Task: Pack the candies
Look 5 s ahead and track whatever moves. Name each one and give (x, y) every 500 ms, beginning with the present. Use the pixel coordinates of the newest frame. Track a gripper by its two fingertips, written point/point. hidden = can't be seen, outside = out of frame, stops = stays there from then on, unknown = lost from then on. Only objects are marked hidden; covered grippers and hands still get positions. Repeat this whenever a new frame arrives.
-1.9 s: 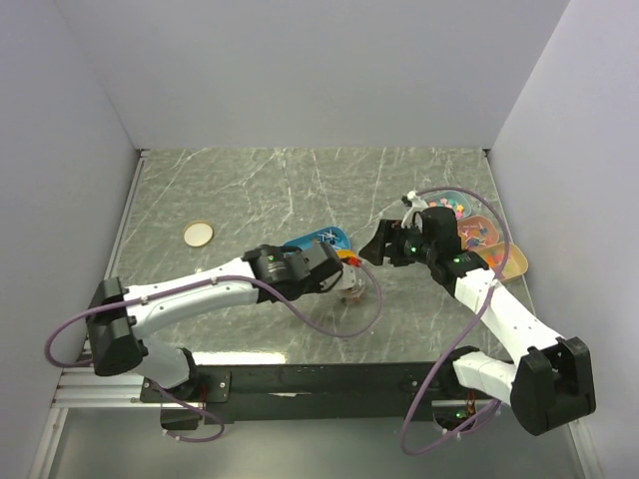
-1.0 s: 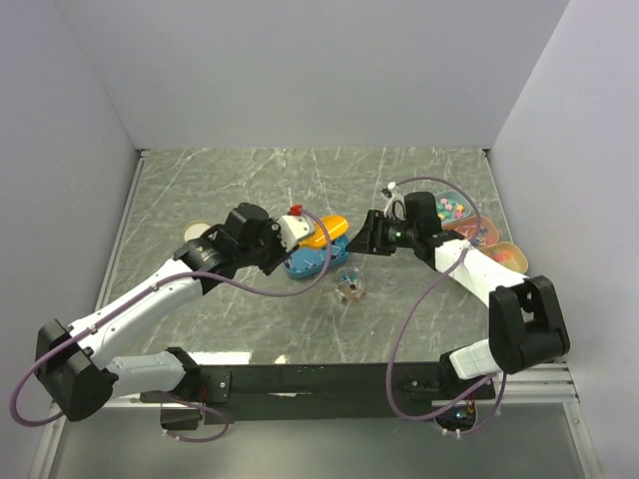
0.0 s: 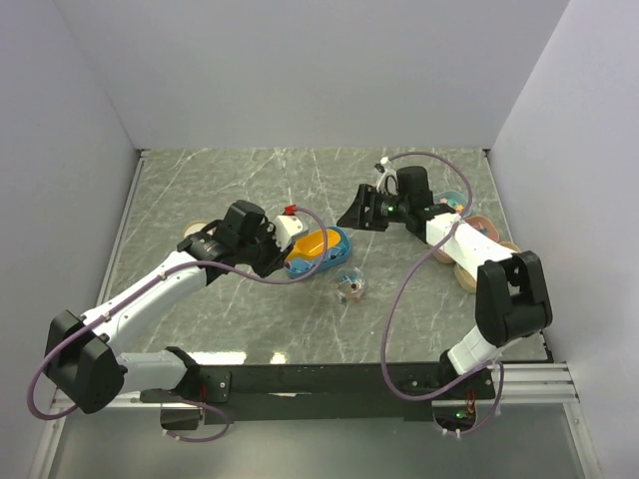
yellow scoop: (308, 246) (308, 244) (306, 246) (287, 255) (286, 252) (289, 249) (294, 248) (298, 248) (304, 251) stops
robot's left gripper: (279, 258)/(284, 265) (286, 250)/(290, 258) (288, 248)/(292, 255) (270, 257)/(275, 263) (271, 249)/(276, 255) (272, 251)/(277, 258) (278, 250)/(282, 257) (285, 251)/(289, 258) (287, 257)/(291, 263) stops
robot's right gripper: (338, 223)/(352, 225) (332, 232)/(342, 234) (333, 238)/(343, 241) (343, 230)/(354, 230) (339, 238)/(347, 237) (346, 238)/(346, 238) (343, 238)/(343, 238) (337, 239)/(337, 239) (341, 237)/(341, 237) stops

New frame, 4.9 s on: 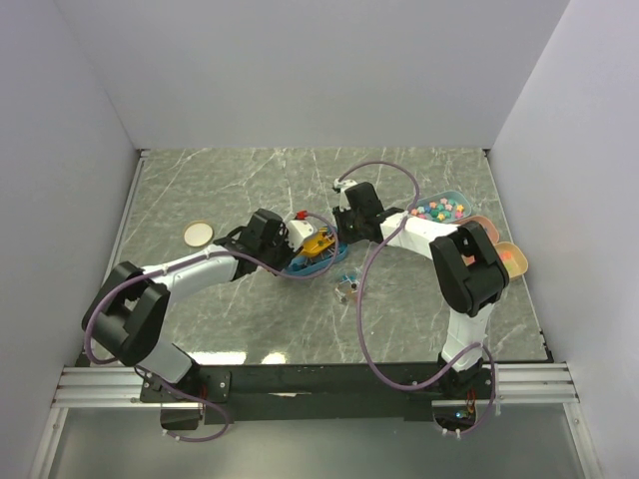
yellow scoop: (304, 249) (304, 244) (309, 249) (317, 271) (320, 279) (322, 277) (320, 268) (303, 242) (296, 239) (290, 236) (285, 236)
robot's left gripper: (285, 257)/(289, 263) (284, 254)/(289, 260) (278, 255)/(283, 263) (286, 277)/(288, 285) (287, 279)/(288, 288) (292, 275)/(292, 284) (296, 268)/(296, 278) (275, 252)/(279, 259) (260, 249)/(265, 256) stops
robot's right gripper: (339, 238)/(343, 236) (335, 231)/(349, 226) (352, 219)/(376, 215) (369, 227)/(395, 227) (374, 235)/(400, 235) (377, 239)/(403, 239) (366, 244)/(389, 242) (343, 236)/(359, 235) (339, 237)/(346, 238) (344, 239)/(344, 239) (353, 239)/(353, 239)

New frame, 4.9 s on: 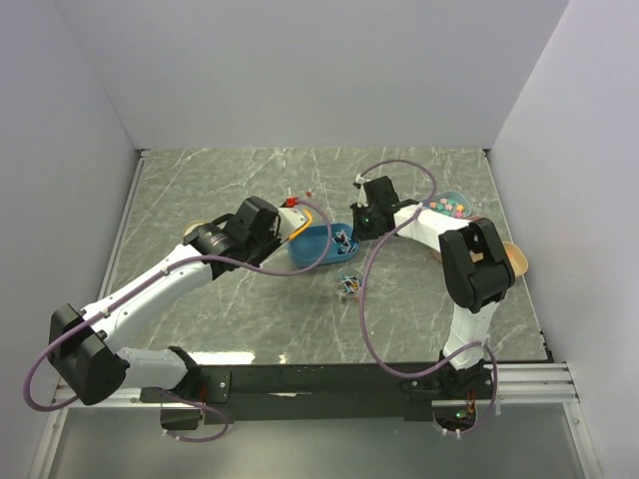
yellow scoop: (285, 234) (286, 252) (288, 263) (293, 261) (301, 259) (310, 259) (316, 261) (318, 261) (320, 259) (318, 256) hidden
blue oval tray: (323, 244) (322, 249) (321, 252) (319, 254) (319, 256) (320, 257) (322, 258) (324, 259) (325, 258) stops
red lollipop: (309, 194) (312, 182) (319, 177) (326, 183) (323, 189) (321, 193) hidden (321, 193) stops
robot's left gripper: (258, 244)/(263, 251) (268, 264)/(271, 271) (271, 261)/(274, 269) (274, 262)/(277, 270) (282, 262)/(285, 269) (295, 260)/(298, 267) (295, 270)/(300, 276) (298, 272)/(303, 278) (300, 270)/(305, 276) (300, 265)/(304, 271) (284, 261)/(287, 269)
robot's right gripper: (353, 239)/(353, 239) (349, 239)/(350, 238) (346, 233)/(348, 233) (345, 233)/(346, 233) (344, 233)/(344, 233) (344, 233)/(344, 233) (344, 233)/(344, 233) (345, 233)/(345, 233) (346, 235)/(350, 234) (343, 226)/(357, 223) (363, 222)/(384, 220)

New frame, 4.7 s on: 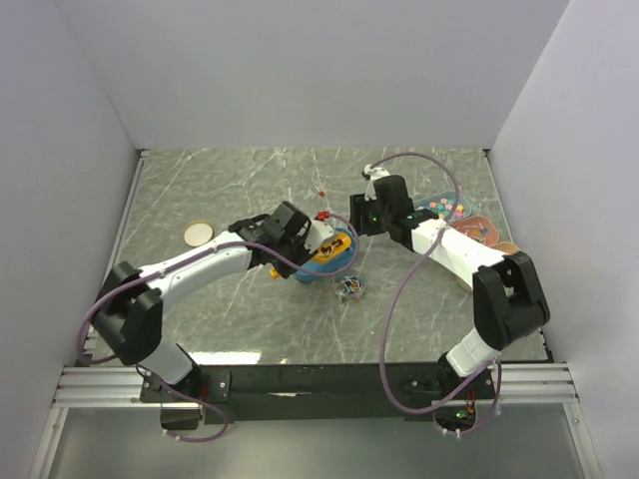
yellow scoop: (316, 253) hidden hidden hidden hidden hidden (289, 266) (291, 265) (296, 261) (302, 260) (306, 261)
robot's left gripper: (292, 264)/(296, 271) (282, 273)/(284, 282) (284, 278)/(285, 287) (287, 273)/(287, 282) (288, 268)/(287, 277) (283, 262)/(284, 271) (270, 266)/(273, 274) (273, 266)/(277, 273) (277, 262)/(281, 270) (282, 265)/(286, 272) (286, 266)/(290, 272)
robot's right gripper: (350, 226)/(367, 223) (372, 224)/(395, 224) (380, 233)/(403, 234) (383, 237)/(407, 238) (382, 238)/(406, 239) (373, 240)/(391, 240) (353, 233)/(364, 232) (351, 239)/(353, 239) (352, 239)/(352, 239) (347, 242)/(347, 242) (346, 242)/(346, 242)

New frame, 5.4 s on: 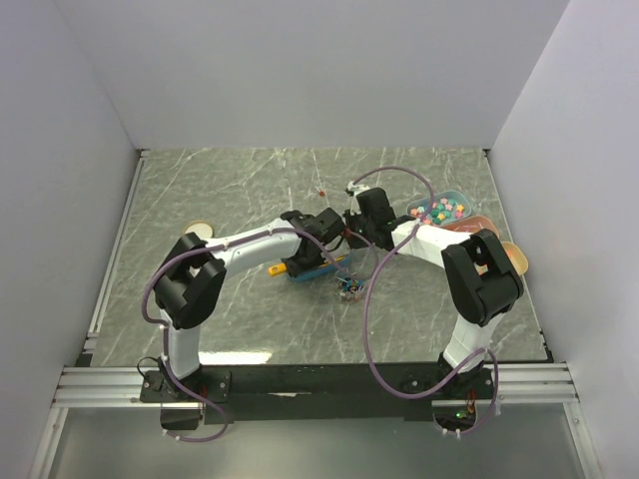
yellow scoop: (308, 263) hidden hidden (309, 264) (307, 260) (306, 254) (307, 250) hidden hidden hidden hidden
blue oval tray: (319, 257) (321, 257) (321, 257) (321, 257) (322, 253) (322, 249) (321, 251) (320, 247) stops
robot's left gripper: (287, 266)/(290, 273) (285, 261)/(287, 268) (284, 259)/(286, 266) (291, 265)/(293, 272) (287, 264)/(290, 271) (283, 260)/(287, 266) (279, 257)/(282, 264) (279, 273)/(281, 282) (286, 273)/(286, 282) (295, 270)/(294, 279) (294, 269)/(293, 278)
robot's right gripper: (345, 241)/(345, 241) (345, 242)/(345, 242) (346, 241)/(346, 241) (348, 241)/(348, 241) (351, 240)/(351, 240) (350, 239)/(350, 239) (342, 235)/(354, 234) (358, 220)/(382, 221) (382, 226)/(407, 231) (384, 233)/(409, 237) (381, 233)/(404, 237)

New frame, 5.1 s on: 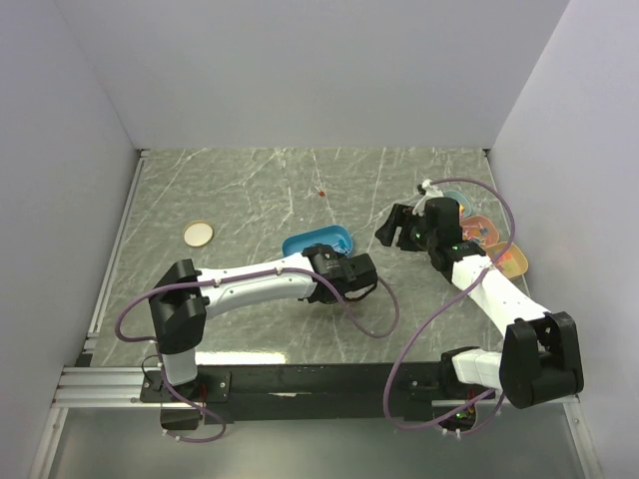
yellow scoop: hidden (313, 250) (317, 248) (317, 245) (314, 245) (294, 250) (291, 253) (292, 254) (295, 256) (304, 257) (312, 257)
robot's left gripper: (294, 270)/(294, 279) (283, 255)/(286, 263) (294, 255)/(297, 262) (294, 252)/(298, 260) (292, 253)/(297, 260) (273, 256)/(278, 263) (274, 255)/(278, 262) (274, 256)/(278, 263) (277, 259)/(280, 267) (292, 258)/(295, 265) (294, 263)/(298, 269)
robot's right gripper: (377, 233)/(398, 236) (355, 239)/(369, 240) (352, 233)/(360, 235) (352, 235)/(353, 235) (349, 233)/(349, 233) (354, 220)/(360, 221) (344, 234)/(350, 233) (349, 237)/(350, 236) stops

